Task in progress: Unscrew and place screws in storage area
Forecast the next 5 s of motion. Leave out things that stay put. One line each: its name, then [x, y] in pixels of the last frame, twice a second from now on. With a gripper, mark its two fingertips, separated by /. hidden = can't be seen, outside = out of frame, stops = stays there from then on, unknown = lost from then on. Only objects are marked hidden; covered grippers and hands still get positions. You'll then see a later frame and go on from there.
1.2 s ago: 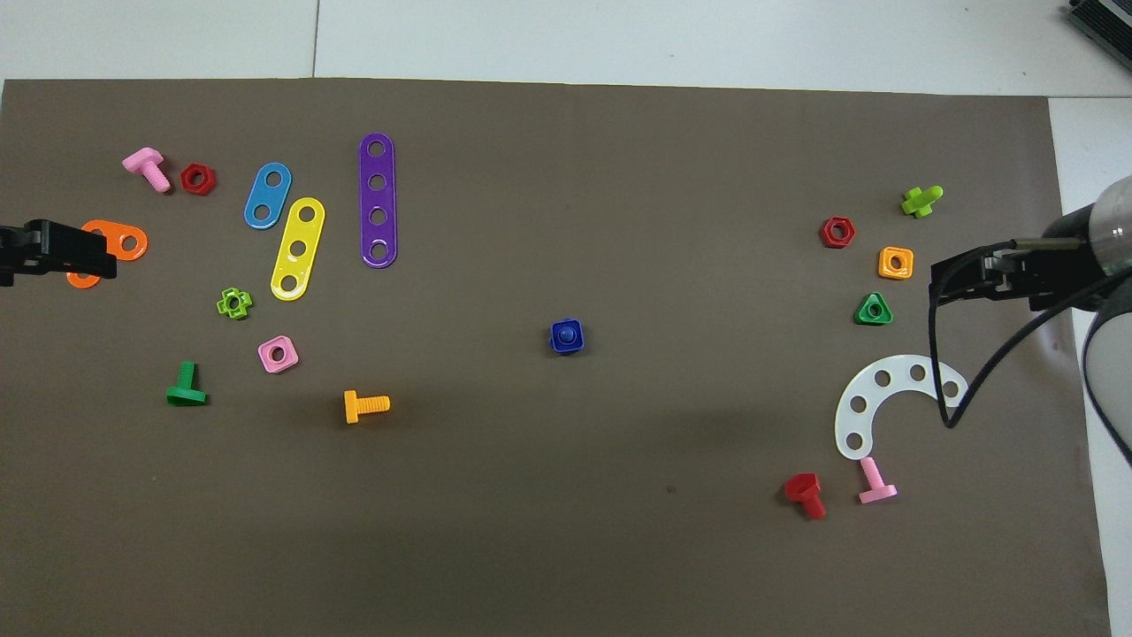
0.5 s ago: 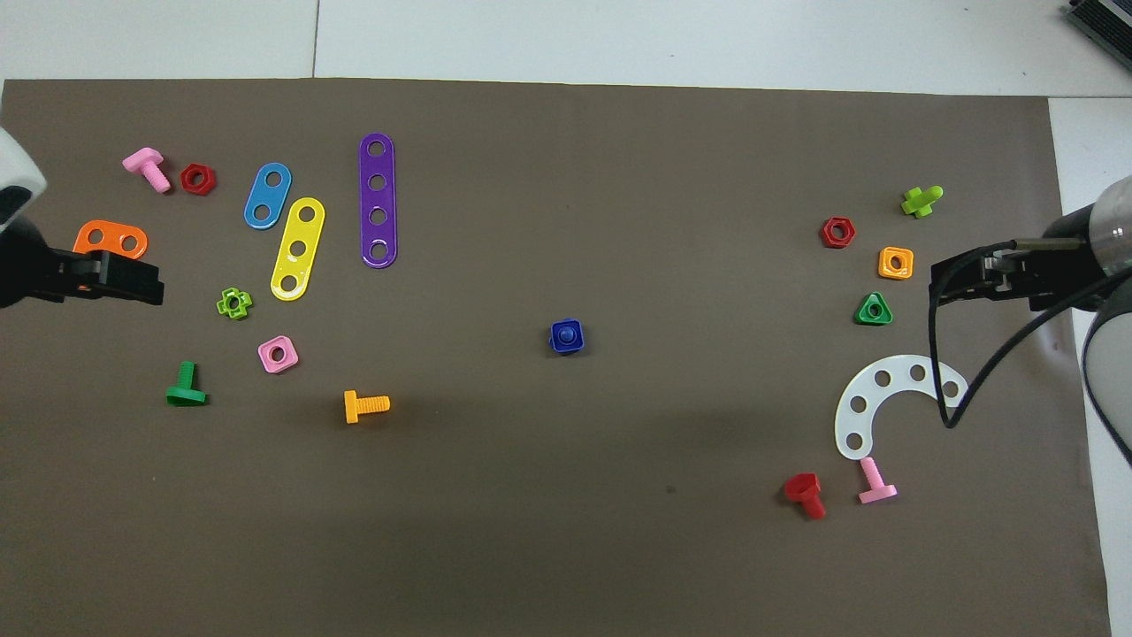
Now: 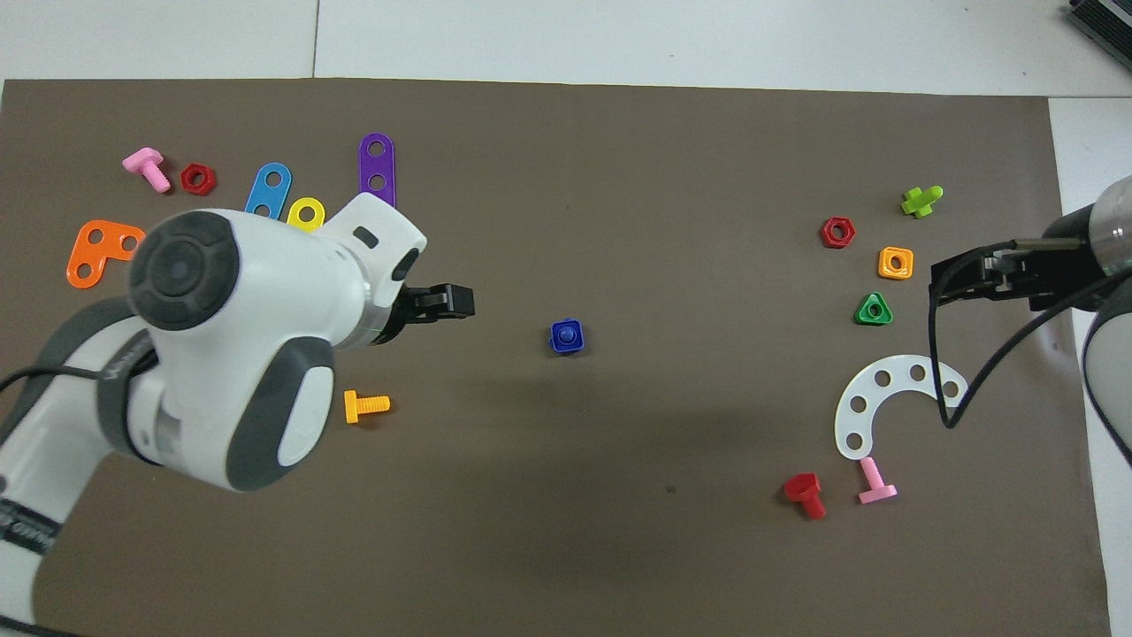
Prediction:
blue square nut: [566, 334] [566, 334] [566, 334] [566, 334] hidden hidden hidden [439, 302] [365, 323] [352, 329] [352, 329]
robot's left gripper: [480, 306]/[409, 317] [579, 298]/[515, 307] [591, 308]/[534, 311] [584, 325]/[534, 325] [586, 337]/[544, 336] [579, 335]/[549, 335] [576, 339]/[544, 340] [445, 295]/[413, 299] [363, 319]/[333, 319] [355, 313]/[298, 314] [200, 312]/[126, 318]
robot's right gripper: [1030, 300]/[935, 297] [1030, 300]/[935, 297] [1030, 300]/[935, 297] [1030, 300]/[935, 297] [1030, 300]/[935, 297] [1030, 300]/[935, 297] [1028, 300]/[934, 297] [946, 286]/[856, 282] [734, 308]/[659, 298] [639, 315]/[576, 307] [603, 319]/[552, 316]

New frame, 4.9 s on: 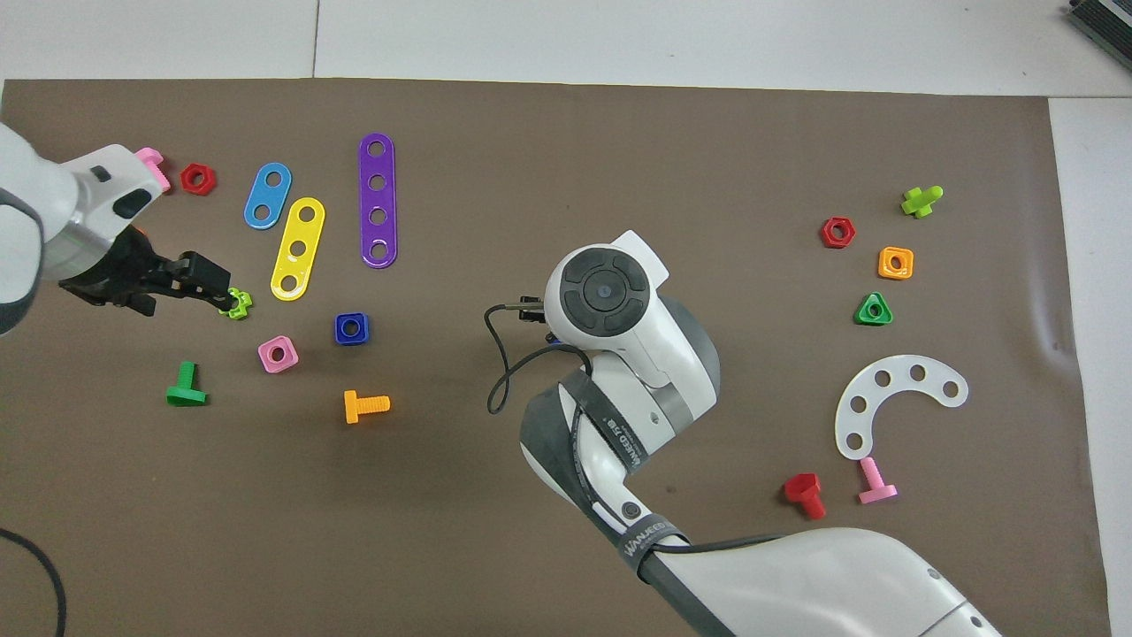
blue triangular-head screw: [566, 336] hidden hidden [654, 270] [779, 264] [807, 285] stops
robot's left gripper: [226, 304]/[154, 309] [134, 330]/[46, 338] [84, 301]/outside [92, 295]/outside [94, 296]/outside [100, 296]/outside [102, 296]/[1, 298] stops
robot's right gripper: [606, 319]/[554, 315] [591, 328]/[553, 327] [580, 327]/[568, 326] [678, 255]/[666, 253] [793, 254]/[781, 252] [823, 276]/[810, 276] [860, 263]/[805, 260] [957, 262]/[877, 254] [1036, 283]/[937, 274] [1041, 289]/[940, 279] [1029, 298]/[929, 288]

